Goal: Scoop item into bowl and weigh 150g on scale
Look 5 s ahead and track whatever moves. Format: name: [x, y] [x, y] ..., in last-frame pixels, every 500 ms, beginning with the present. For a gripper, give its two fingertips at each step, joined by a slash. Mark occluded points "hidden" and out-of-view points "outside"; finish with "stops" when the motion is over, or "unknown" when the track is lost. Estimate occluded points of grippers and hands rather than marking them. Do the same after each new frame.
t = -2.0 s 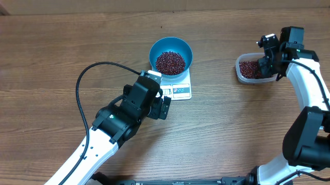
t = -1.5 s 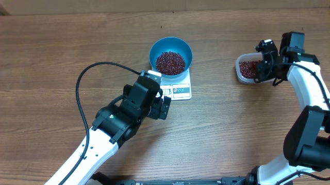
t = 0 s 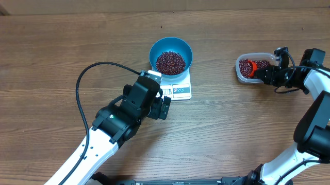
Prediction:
red measuring scoop: [253, 68] [256, 67] [259, 64] [259, 62] [245, 60] [231, 58] [215, 54] [194, 52] [181, 49] stops
robot's right gripper: [256, 73]/[256, 73] [258, 73]/[258, 73] [264, 72]/[264, 72] [271, 67]/[271, 67] [263, 64]/[263, 64] [239, 63]/[239, 63] [226, 57]/[226, 57] [199, 53]/[199, 53] [191, 52]/[191, 52] stops

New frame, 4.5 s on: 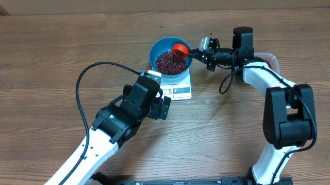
red measuring scoop: [182, 51] [180, 50] [193, 46] [205, 43] [217, 37] [218, 31] [225, 28] [241, 37] [257, 53] [265, 66] [260, 68]
robot's right gripper: [191, 53]/[191, 52] [190, 52]/[190, 52] [188, 48]/[188, 48] [209, 39]/[209, 39] [233, 33]/[233, 33] [235, 26]/[235, 26] [236, 29]/[236, 29] [247, 33]/[247, 33] [265, 54]/[265, 54] [269, 61]/[270, 61] [262, 66]/[262, 66]

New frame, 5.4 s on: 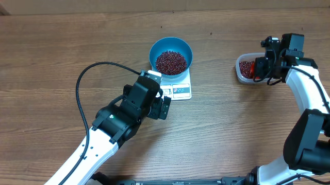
red measuring scoop: [255, 69] [252, 70] [252, 70] [255, 69] [253, 66] [241, 64] [229, 62] [209, 57] [191, 58] [185, 55] [183, 53]
robot's right gripper: [255, 67]/[255, 67] [250, 68]/[250, 68] [253, 68]/[253, 68] [260, 66]/[260, 66] [267, 64]/[267, 64] [264, 61]/[264, 61] [243, 59]/[243, 59] [219, 52]/[219, 52] [200, 53]/[200, 53] [192, 51]/[192, 51] [191, 51]/[191, 51]

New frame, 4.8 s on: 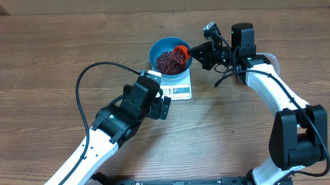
red measuring scoop: [183, 54] [183, 52] [183, 51] [182, 49] [181, 48] [177, 47] [204, 45] [236, 44] hidden hidden [248, 69]
robot's right gripper: [191, 51]/[191, 51] [191, 51]/[191, 51] [191, 51]/[191, 51] [190, 51]/[190, 51] [190, 51]/[190, 51] [187, 49]/[187, 49] [214, 42]/[214, 42] [252, 52]/[252, 52] [257, 63]/[257, 63] [250, 68]/[250, 68] [251, 68]/[251, 68]

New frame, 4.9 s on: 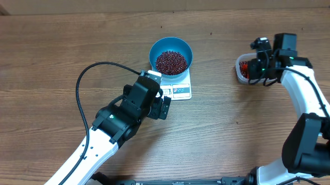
red measuring scoop: [246, 68] [255, 70] [250, 68] [237, 62] [224, 56] [197, 47] [177, 48] stops
robot's right gripper: [249, 68]/[249, 68] [263, 67]/[263, 67] [263, 65]/[263, 65] [257, 61]/[257, 61] [234, 53]/[234, 53] [208, 45]/[208, 45] [186, 47]/[186, 47] stops

